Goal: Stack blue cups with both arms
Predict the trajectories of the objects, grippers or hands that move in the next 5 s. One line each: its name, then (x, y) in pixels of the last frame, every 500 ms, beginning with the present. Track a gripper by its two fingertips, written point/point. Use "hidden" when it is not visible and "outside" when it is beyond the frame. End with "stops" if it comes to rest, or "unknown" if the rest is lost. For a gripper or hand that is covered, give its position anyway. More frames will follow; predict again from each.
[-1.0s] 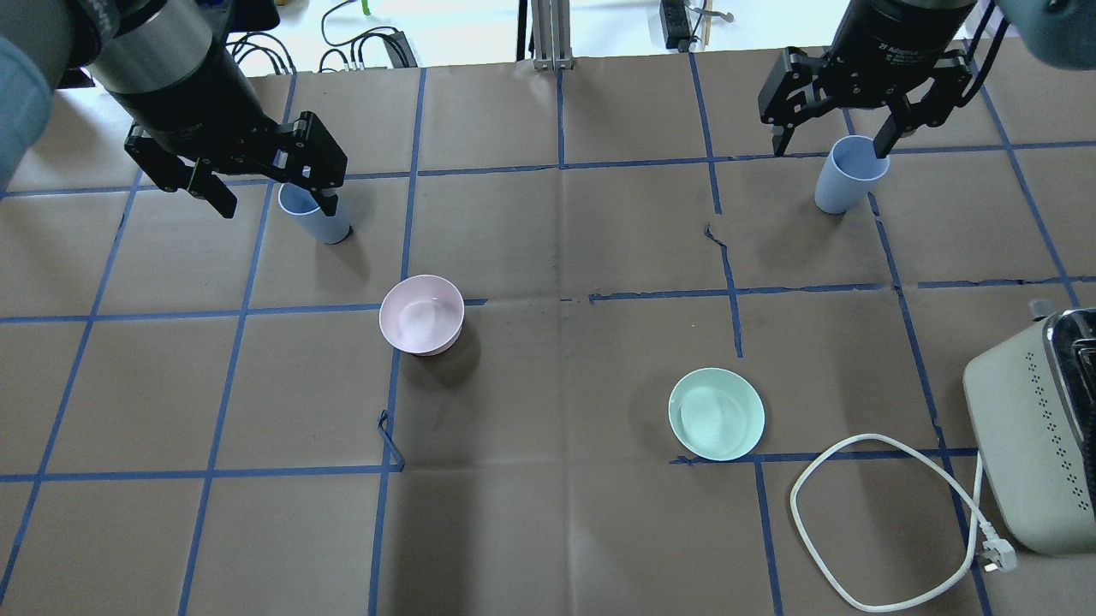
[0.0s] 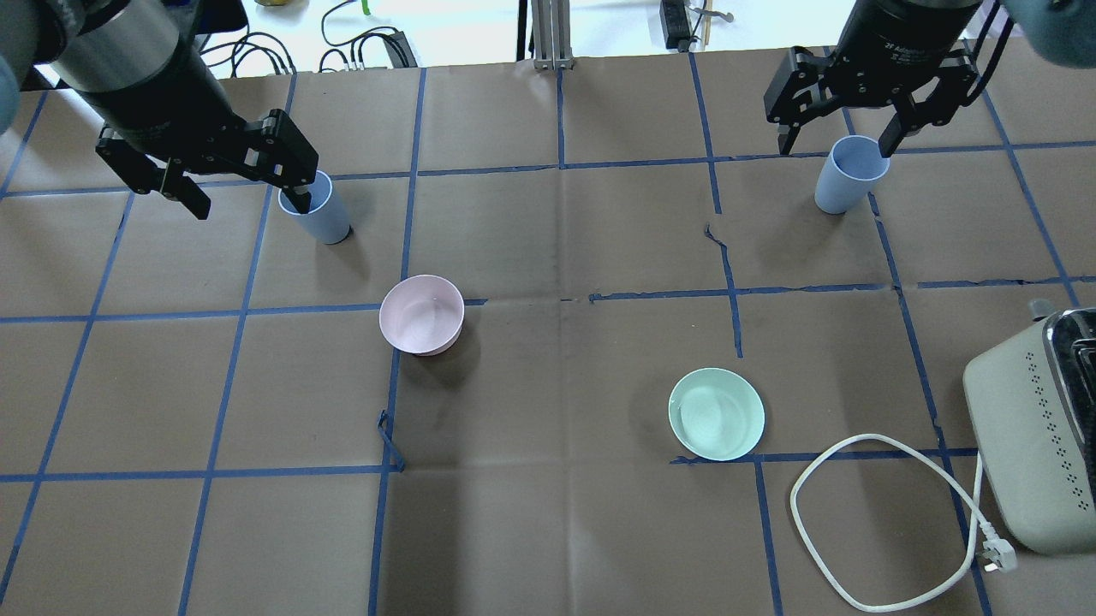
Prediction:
blue cup: (317, 209) (317, 209) (317, 209) (317, 209) (317, 209) (330, 208) (404, 201) (477, 194) (544, 189) (552, 202) (555, 205)
blue cup: (849, 175) (849, 175) (849, 175) (849, 175) (849, 175) (853, 169) (872, 141) (892, 113) (910, 89) (913, 104) (910, 113)
robot's left gripper: (215, 214)/(306, 208) (234, 190)/(313, 187) (275, 170)/(341, 168) (301, 195)/(361, 193) (318, 209)/(372, 207) (345, 215)/(355, 215) (367, 200)/(370, 200) (507, 190)/(510, 190) (563, 195)/(566, 195) (571, 206)/(575, 207) (555, 205)/(597, 215)
robot's right gripper: (788, 149)/(880, 151) (899, 121)/(988, 120) (930, 120)/(1008, 115) (893, 149)/(961, 149) (877, 162)/(940, 163) (860, 174)/(919, 175) (874, 179)/(889, 180) (891, 141)/(895, 141) (947, 84)/(951, 84) (956, 95)/(960, 95) (950, 105)/(954, 105)

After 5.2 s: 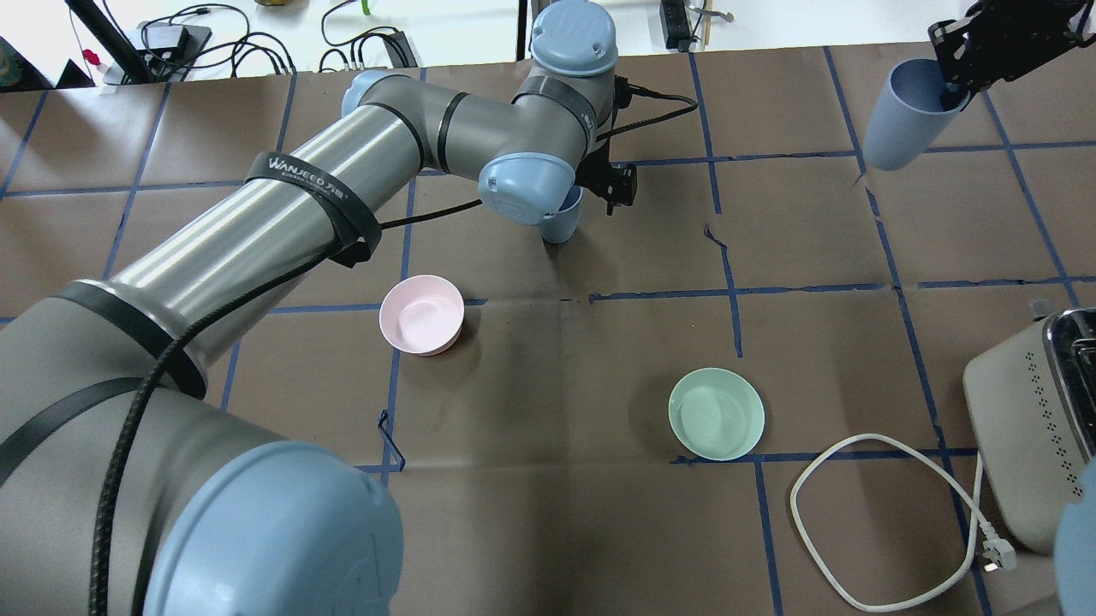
blue cup: (908, 115) (883, 115) (798, 95) (641, 92) (562, 122) (561, 157) (554, 166) (553, 183) stops
robot's left gripper: (553, 195)/(604, 207) (520, 154)/(590, 165) (357, 153)/(441, 155) (280, 200)/(371, 197) (265, 189)/(359, 181) (260, 183)/(354, 174) stops
robot's right gripper: (946, 108)/(950, 108) (920, 108)/(924, 109) (832, 92)/(836, 92) (658, 87)/(662, 88) (590, 119)/(594, 120) (590, 155)/(593, 156) (583, 163)/(586, 163) (572, 175)/(587, 178) (558, 147)/(614, 159) (632, 112)/(710, 126) (754, 154)/(845, 166)

